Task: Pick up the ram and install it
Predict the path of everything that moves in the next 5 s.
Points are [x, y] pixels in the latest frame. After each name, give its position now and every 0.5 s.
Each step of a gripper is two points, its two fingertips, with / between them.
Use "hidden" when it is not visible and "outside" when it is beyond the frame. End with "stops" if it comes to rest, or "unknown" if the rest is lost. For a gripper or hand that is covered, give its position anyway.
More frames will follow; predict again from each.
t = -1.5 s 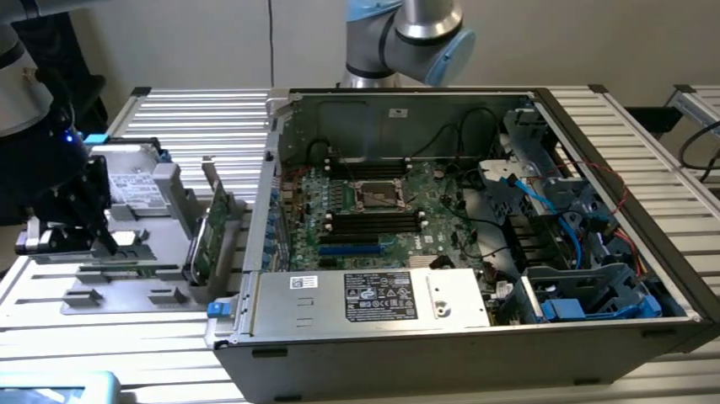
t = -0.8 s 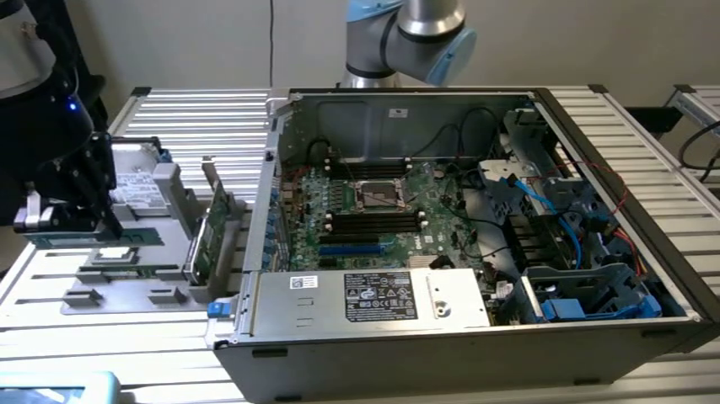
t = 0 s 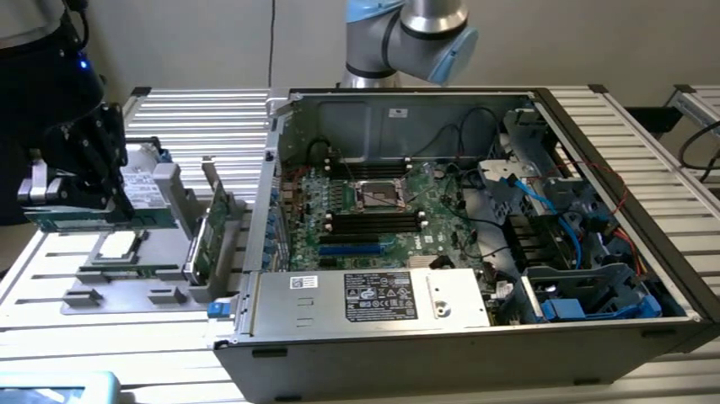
green RAM stick: [101, 220] [119, 213] [137, 206] [155, 199] [179, 196] [203, 195] [228, 193] [253, 193] [278, 192] [299, 191] [321, 190]
gripper: [123, 216]/[122, 218] [133, 202]/[132, 205] [153, 194]/[152, 196] [179, 192]/[178, 195] [204, 191]/[203, 194] [229, 190]/[228, 193] [252, 189]/[252, 191] [277, 188]/[277, 191] [302, 188]/[302, 190] [326, 188]/[326, 190] [348, 187]/[348, 189]

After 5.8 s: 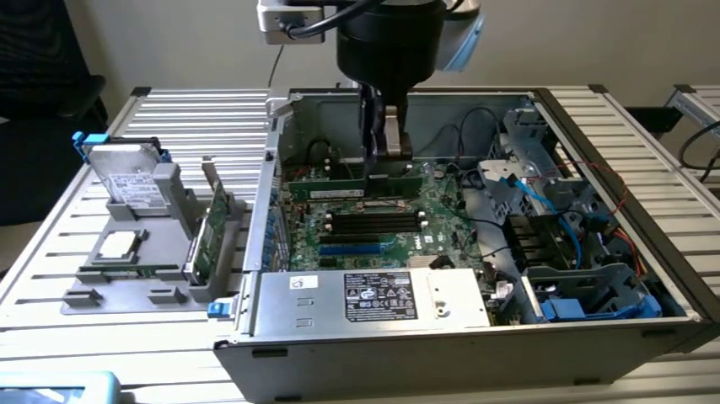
green RAM stick: [356, 189] [364, 181] [370, 173] [375, 165] [376, 158] stops
gripper: [375, 185]/[376, 187] [382, 177]/[382, 179] [388, 169]/[388, 171] [392, 160]/[392, 162] [393, 153]/[394, 155] [392, 149]/[393, 150] stops

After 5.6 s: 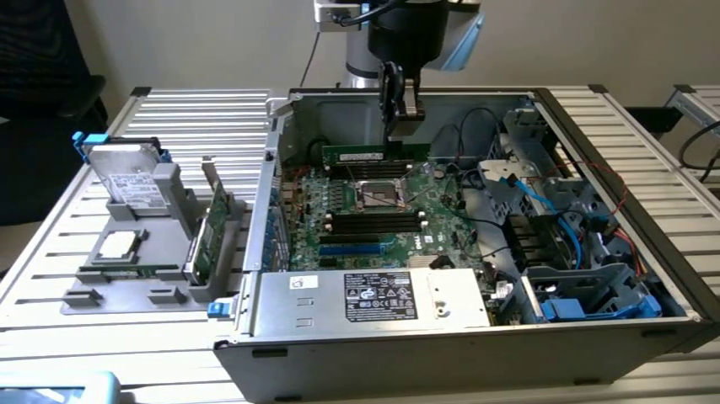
green RAM stick: [376, 154] [376, 156] [376, 159] [376, 161] [376, 163] [375, 166] [375, 169] [375, 173] [375, 178] [375, 183] [376, 187]
gripper: [391, 151]/[391, 152] [391, 151]/[392, 152] [390, 153]/[391, 154] [391, 157]/[391, 158] [390, 161]/[391, 162] [390, 164]/[390, 165] [389, 167]/[390, 168] [389, 171]/[389, 173] [388, 176]/[389, 177] [388, 180]/[388, 181] [388, 185]/[389, 186]

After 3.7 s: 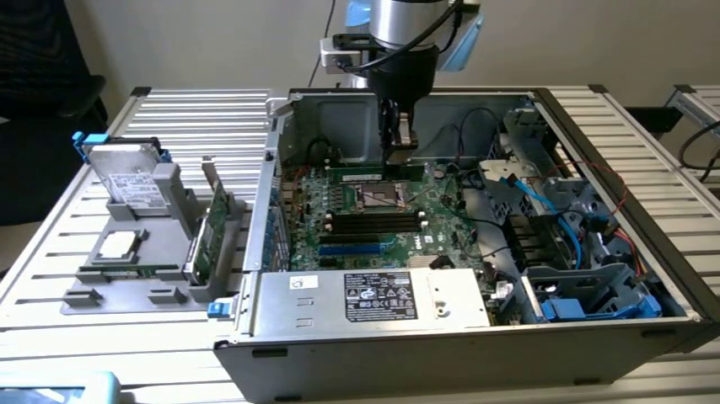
green RAM stick: [375, 175] [375, 180] [376, 185] [376, 189] [376, 191] [376, 194] [376, 198] [377, 202] [378, 206] stops
gripper: [389, 173]/[389, 175] [388, 177]/[388, 179] [388, 182]/[389, 183] [389, 186]/[389, 188] [388, 189]/[389, 190] [388, 192]/[388, 193] [388, 196]/[389, 197] [389, 200]/[389, 201] [390, 205]/[391, 206] stops

